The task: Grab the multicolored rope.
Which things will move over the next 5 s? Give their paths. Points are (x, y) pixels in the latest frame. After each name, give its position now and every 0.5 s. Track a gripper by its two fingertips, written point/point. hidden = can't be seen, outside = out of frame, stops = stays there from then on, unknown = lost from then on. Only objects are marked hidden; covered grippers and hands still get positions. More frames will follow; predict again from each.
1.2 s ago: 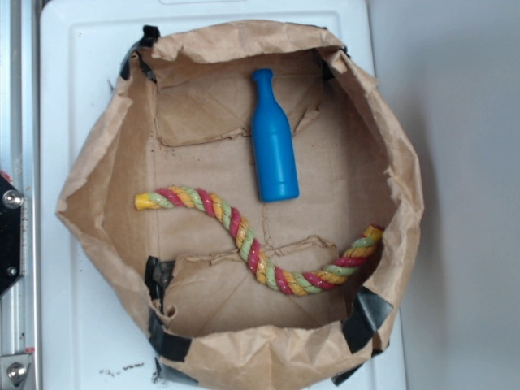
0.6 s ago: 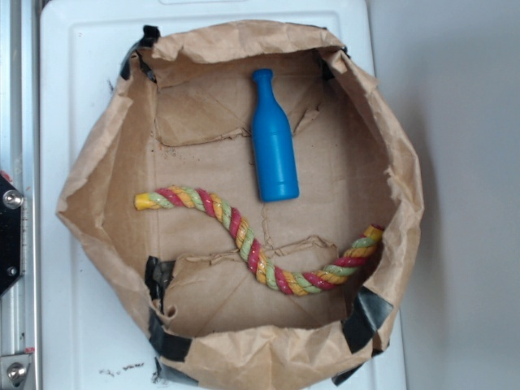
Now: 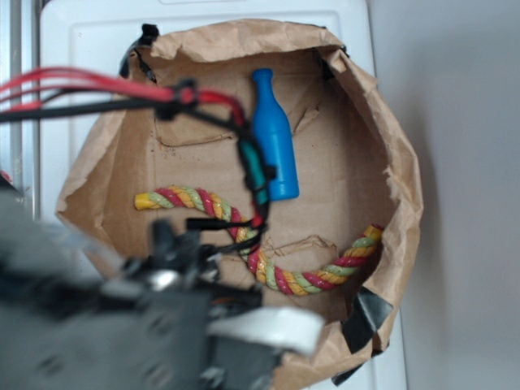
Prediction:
blue plastic bottle: (273, 141) hidden hidden hidden (273, 141) (273, 141) (273, 141) (274, 141) (269, 141) (254, 141) (251, 141)
black robot gripper: (167, 313)/(210, 317) (243, 276)/(287, 272) (240, 282)/(285, 279) (238, 289)/(283, 287) (235, 291)/(279, 290) (230, 287)/(273, 288) (252, 292)/(295, 292) (262, 296)/(306, 293) (262, 290)/(303, 290) (263, 296)/(302, 300) (267, 297)/(303, 302)

